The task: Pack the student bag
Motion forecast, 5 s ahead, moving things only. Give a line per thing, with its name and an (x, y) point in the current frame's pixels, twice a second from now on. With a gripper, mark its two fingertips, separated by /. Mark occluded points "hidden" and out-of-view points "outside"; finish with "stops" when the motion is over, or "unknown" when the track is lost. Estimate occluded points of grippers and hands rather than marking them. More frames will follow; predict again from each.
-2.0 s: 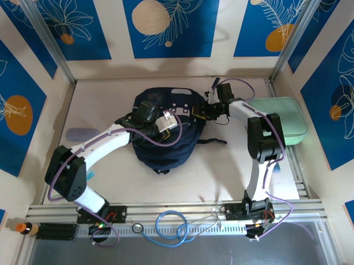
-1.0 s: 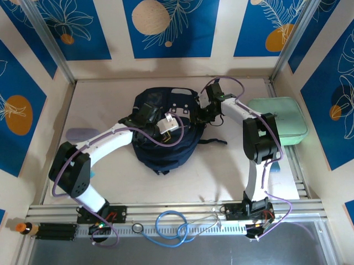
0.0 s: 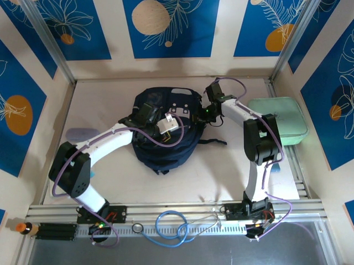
robot's left gripper: (168, 135)/(168, 136) (167, 135)/(168, 136) (167, 134)/(168, 134) (167, 135)/(168, 135) (165, 141)/(165, 142) (164, 142)/(164, 142) (164, 142)/(164, 142) (164, 142)/(164, 142) (164, 142)/(165, 142) (164, 140)/(164, 141) (165, 134)/(165, 134)
robot's right gripper: (195, 120)/(196, 121) (197, 119)/(197, 119) (197, 123)/(197, 123) (193, 107)/(198, 109) (189, 116)/(194, 116) (190, 119)/(192, 119) (190, 122)/(191, 122) (189, 124)/(191, 124) (189, 125)/(191, 125) (192, 122)/(192, 122) (192, 120)/(192, 120)

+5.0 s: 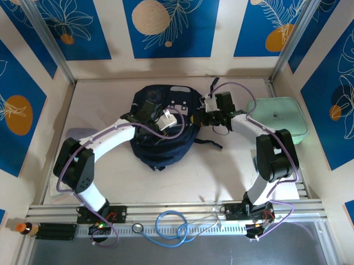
navy blue backpack: (166, 124) (165, 123) (165, 121) (165, 121) (164, 121) (164, 120) (164, 120) (163, 120) (164, 120) (164, 119) (159, 119)
robot's left gripper: (165, 134)/(165, 134) (162, 129)/(162, 129) (164, 127)/(164, 128) (163, 129)/(163, 129) (159, 128)/(160, 128) (159, 128)/(159, 129) (159, 129)/(160, 129) (161, 130)/(161, 130) (164, 128)/(165, 128) (164, 128)/(164, 129) (162, 127)/(165, 131)
robot's right gripper: (192, 120)/(192, 120) (192, 124)/(192, 124) (192, 122)/(195, 122) (188, 118)/(195, 119) (186, 126)/(189, 126) (188, 126)/(188, 126) (184, 133)/(185, 133) (177, 139)/(178, 139) (186, 128)/(193, 129) (183, 118)/(189, 124) (177, 122)/(182, 127)

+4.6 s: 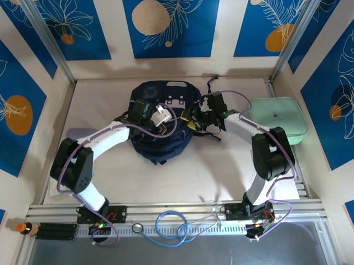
navy blue backpack: (164, 119) (158, 119) (152, 118) (149, 118) (148, 118) (148, 118) (151, 119) stops
robot's left gripper: (164, 129)/(164, 129) (160, 125)/(165, 130) (155, 140)/(164, 141) (156, 141)/(162, 141) (159, 139)/(163, 139) (159, 139)/(160, 139) (142, 147)/(142, 147) (153, 144)/(160, 144) (159, 143)/(167, 142) (160, 143)/(166, 142) (163, 143)/(164, 142)
robot's right gripper: (182, 118)/(188, 124) (176, 123)/(179, 127) (164, 125)/(165, 127) (161, 126)/(163, 127) (160, 125)/(161, 126) (160, 125)/(161, 126) (165, 126)/(166, 127) stops

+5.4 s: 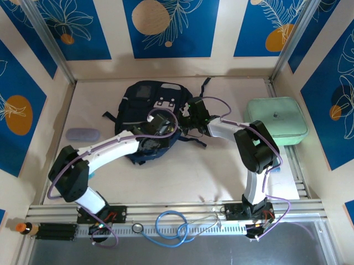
navy blue backpack: (153, 119) (153, 119) (162, 120) (171, 121) (177, 123) (181, 123) stops
robot's left gripper: (162, 141)/(162, 141) (150, 146)/(151, 146) (139, 147)/(139, 147) (144, 143)/(144, 143) (158, 144)/(159, 144) (178, 145)/(178, 145) (176, 144)/(177, 144) (161, 144)/(161, 144) (152, 134)/(152, 134) (150, 121)/(150, 121) (111, 121)/(128, 118)
robot's right gripper: (166, 125)/(167, 126) (166, 126)/(166, 127) (167, 126)/(168, 127) (188, 125)/(189, 126) (189, 126)/(194, 133) (194, 126)/(198, 135) (193, 126)/(194, 128) (196, 124)/(197, 125) (197, 123)/(198, 125) (196, 123)/(196, 124) (193, 125)/(201, 134)

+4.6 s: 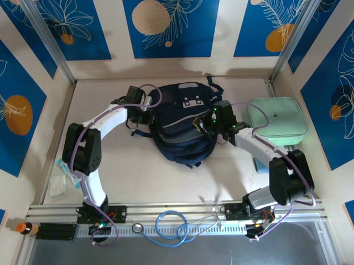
purple glasses case: (83, 135) (83, 135) (83, 135) (83, 135) (83, 134) (97, 130) (120, 125) (144, 120) (149, 118) (174, 115) (215, 111)
robot's left gripper: (146, 120)/(150, 121) (100, 126)/(117, 120) (78, 141)/(94, 129) (78, 141)/(89, 126) (79, 141)/(88, 130) (87, 137)/(94, 128) (125, 128)/(130, 119) (147, 122)/(150, 112) (149, 121)/(152, 110) (145, 115)/(157, 105) (175, 121)/(189, 132)
robot's right gripper: (195, 124)/(196, 125) (196, 125)/(206, 135) (209, 123)/(223, 134) (207, 123)/(221, 135) (204, 123)/(217, 134) (200, 123)/(214, 133) (167, 129)/(180, 131) (149, 125)/(161, 124) (150, 121)/(156, 120) (166, 119)/(170, 119) (217, 113)/(221, 115)

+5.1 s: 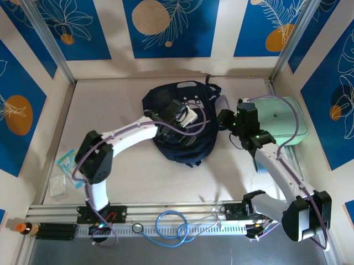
purple glasses case: (223, 110) (228, 113) (232, 116) (230, 119) (216, 121) (198, 121) hidden (181, 114) hidden hidden hidden
robot's left gripper: (178, 125)/(191, 137) (187, 127)/(193, 139) (189, 130)/(192, 135) (191, 120)/(191, 121) (189, 102)/(189, 102) (192, 93)/(192, 93) (189, 91)/(189, 91) (189, 92)/(190, 92) (189, 92)/(189, 92) (191, 100)/(195, 102) (154, 111)/(164, 109)
robot's right gripper: (221, 114)/(225, 116) (227, 118)/(231, 121) (232, 119)/(235, 122) (236, 120)/(239, 123) (211, 125)/(214, 128) (188, 113)/(190, 117) (187, 113)/(193, 121) (188, 120)/(191, 124) (188, 114)/(190, 116) (215, 119)/(221, 127) (213, 124)/(223, 133)

